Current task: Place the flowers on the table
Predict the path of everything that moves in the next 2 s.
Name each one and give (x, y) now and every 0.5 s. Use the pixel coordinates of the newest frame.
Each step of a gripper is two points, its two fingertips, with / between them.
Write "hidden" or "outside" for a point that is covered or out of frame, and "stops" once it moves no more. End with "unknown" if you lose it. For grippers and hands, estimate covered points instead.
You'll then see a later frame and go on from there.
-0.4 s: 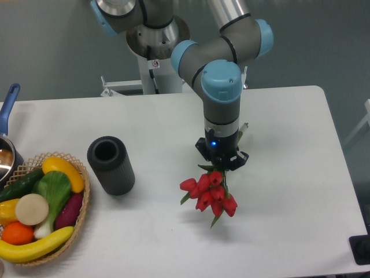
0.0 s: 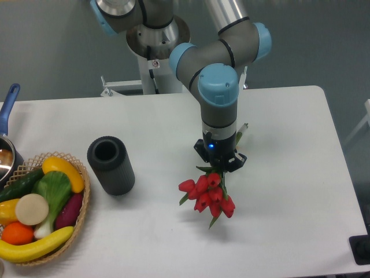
red tulip bouquet: (214, 181) (209, 186) (199, 200) (198, 204) (197, 206)
gripper: (222, 173)/(220, 173) (219, 178)/(215, 177) (218, 186)/(200, 177) (226, 184)/(198, 170) (245, 175)/(216, 163)

